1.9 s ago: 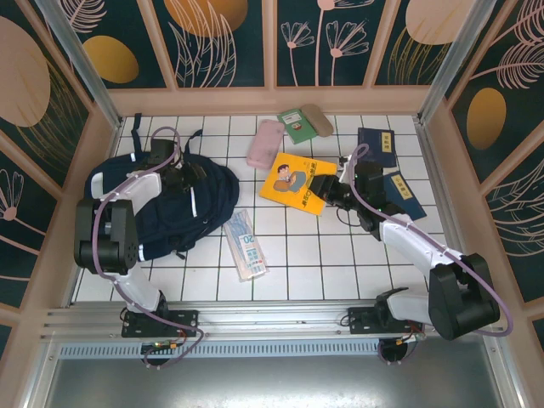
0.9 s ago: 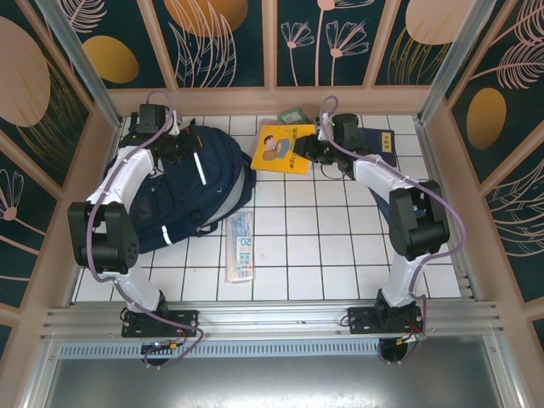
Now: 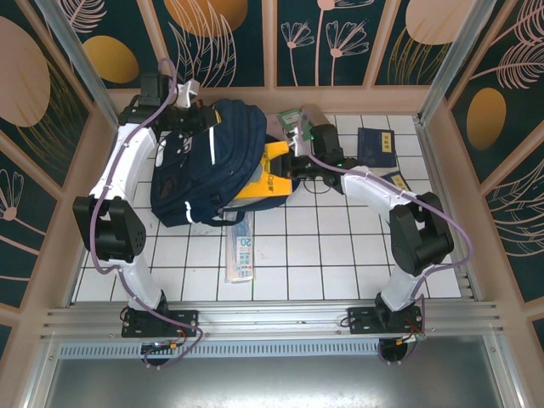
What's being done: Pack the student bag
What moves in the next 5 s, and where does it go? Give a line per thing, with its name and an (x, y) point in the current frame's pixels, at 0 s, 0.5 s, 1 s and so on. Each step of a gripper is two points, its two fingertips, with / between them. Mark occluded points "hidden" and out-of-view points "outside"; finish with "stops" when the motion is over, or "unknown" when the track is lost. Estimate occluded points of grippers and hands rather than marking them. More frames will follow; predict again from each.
yellow picture book: (261, 172) (240, 160) hidden hidden hidden hidden hidden hidden hidden hidden hidden
blue book with yellow label: (396, 199) (396, 199) (396, 199) (396, 199) (396, 199) (396, 199) (396, 199) (396, 199) (392, 200) (361, 213) (339, 222)
left gripper: (219, 116)/(217, 120) (219, 114)/(217, 118) (219, 113)/(217, 117) (217, 113)/(214, 117) (206, 108)/(201, 117) (226, 110)/(220, 121) (292, 131)/(289, 140) (326, 157)/(316, 168) (341, 172)/(327, 183) (342, 180)/(326, 192) (334, 186)/(317, 198)
right gripper: (270, 165)/(273, 170) (255, 150)/(257, 155) (238, 149)/(241, 154) (239, 148)/(243, 159) (269, 135)/(275, 148) (320, 127)/(327, 141) (390, 140)/(399, 155) (398, 161)/(414, 183) (392, 170)/(412, 196) (364, 181)/(382, 206) (344, 194)/(362, 217)

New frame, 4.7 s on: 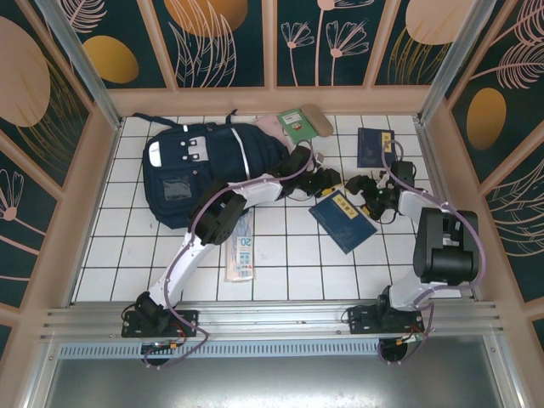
blue book with yellow label: (343, 221) (337, 222) (331, 224) (325, 225) (325, 225) (316, 225) (310, 223) (305, 220) (302, 217) (300, 211) (296, 207)
left gripper: (340, 182)/(324, 195) (329, 189)/(312, 201) (318, 197)/(301, 207) (308, 204)/(289, 213) (305, 207)/(285, 212) (302, 207)/(282, 215) (300, 204)/(280, 212) (293, 208)/(273, 219) (290, 206)/(271, 221) (294, 198)/(278, 212) (289, 195)/(280, 203)
right gripper: (347, 188)/(365, 212) (342, 197)/(360, 220) (337, 207)/(356, 228) (332, 217)/(352, 236) (332, 211)/(351, 228) (325, 212)/(340, 225) (321, 209)/(328, 216) (319, 208)/(324, 215) (320, 207)/(326, 216) (321, 201)/(328, 213) (320, 195)/(330, 212)

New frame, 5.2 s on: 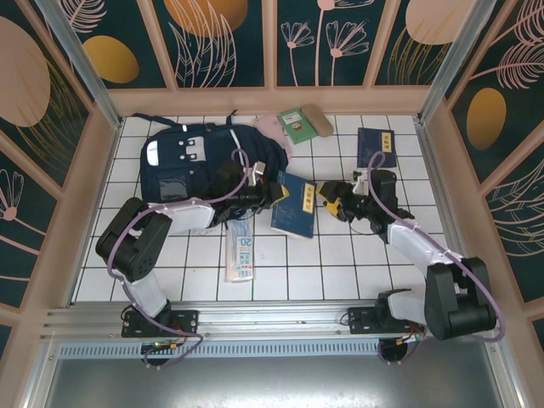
blue book with yellow label: (294, 205) (282, 179) (274, 200) (273, 209) (278, 198) (310, 176) (314, 183) (311, 188) (317, 186) (323, 183) (322, 175)
left gripper: (287, 194)/(281, 200) (277, 173)/(273, 178) (265, 197)/(264, 202) (260, 211)/(259, 216) (254, 198)/(261, 210) (259, 167)/(261, 183) (247, 151)/(227, 168) (248, 144)/(228, 163) (248, 142)/(234, 156) (246, 141)/(240, 149) (237, 133)/(233, 138)
right gripper: (320, 193)/(331, 211) (322, 180)/(330, 192) (304, 173)/(292, 202) (289, 189)/(283, 209) (286, 194)/(287, 200) (318, 179)/(321, 184) (320, 187)/(323, 192) (318, 191)/(321, 196) (322, 191)/(325, 196) (328, 190)/(330, 195) (328, 181)/(331, 186)

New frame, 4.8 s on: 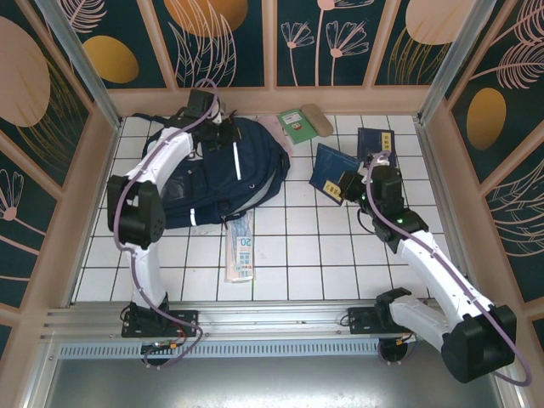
navy backpack: (213, 172) (216, 174) (220, 177) (222, 178) (223, 178) (226, 180) (229, 185) stops
blue book with yellow label: (335, 173) (304, 176) (272, 180) hidden hidden hidden hidden hidden hidden hidden hidden
thick navy book with yellow label: (377, 148) (377, 148) (377, 148) (377, 148) (377, 148) (377, 148) (377, 148) (377, 148) (377, 148) (370, 146) (366, 144)
left gripper: (239, 133)/(235, 138) (233, 133)/(230, 138) (228, 134)/(225, 139) (228, 134)/(226, 139) (228, 133)/(225, 138) (237, 137)/(233, 143) (263, 150)/(255, 160) (257, 145)/(251, 156) stops
right gripper: (340, 182)/(343, 187) (310, 180)/(313, 185) (281, 178)/(284, 183) (257, 175)/(260, 180) (249, 171)/(253, 182) (284, 156)/(291, 170) (339, 139)/(348, 152) (383, 143)/(390, 154) (385, 148)/(394, 159) (387, 151)/(394, 162) (382, 154)/(389, 166)

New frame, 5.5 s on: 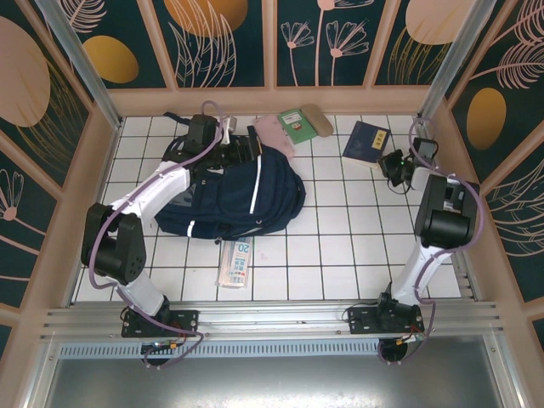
thick navy book with yellow label: (366, 144) (366, 144) (366, 144) (365, 142) (364, 141) (362, 141) (353, 162) (348, 188) (350, 206) stops
left gripper: (261, 146)/(255, 158) (265, 150)/(258, 161) (265, 150)/(258, 161) (265, 150)/(258, 161) (265, 150)/(258, 161) (265, 150)/(258, 161) (281, 148)/(274, 159) (307, 159)/(294, 169) (332, 180)/(310, 189) (341, 190)/(317, 199) (342, 191)/(317, 201)
right gripper: (379, 161)/(386, 174) (380, 146)/(386, 161) (381, 145)/(386, 161) (378, 149)/(383, 163) (374, 149)/(380, 162) (371, 150)/(376, 160) (361, 169)/(365, 176) (357, 188)/(364, 199) (361, 201)/(372, 220) (356, 201)/(371, 224) (357, 200)/(365, 214)

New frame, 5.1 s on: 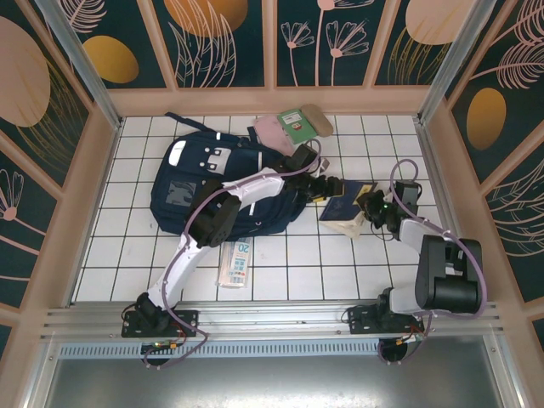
navy backpack: (226, 185) (211, 187) (206, 187) stops
thick navy book with yellow label: (348, 204) (348, 192) (341, 185) (329, 174) (314, 157) (283, 192) (288, 191) (303, 179) (314, 173) (317, 178) (320, 184)
clear stationery packet: (236, 252) (230, 257) stops
left gripper: (342, 191)/(317, 201) (319, 187)/(298, 203) (320, 183)/(301, 199) (317, 173)/(303, 185) (305, 158)/(299, 165) (266, 197)/(264, 203) (256, 193)/(253, 202) (255, 176)/(249, 187) (253, 167)/(246, 180) (249, 172)/(242, 183) (245, 177)/(238, 187)
right gripper: (357, 201)/(364, 211) (358, 190)/(363, 198) (353, 183)/(358, 192) (351, 178)/(357, 188) (352, 171)/(359, 183) (326, 173)/(315, 198) (320, 175)/(311, 196) (322, 176)/(319, 188) (323, 178)/(325, 184) (327, 183)/(329, 189) (331, 187)/(333, 193)

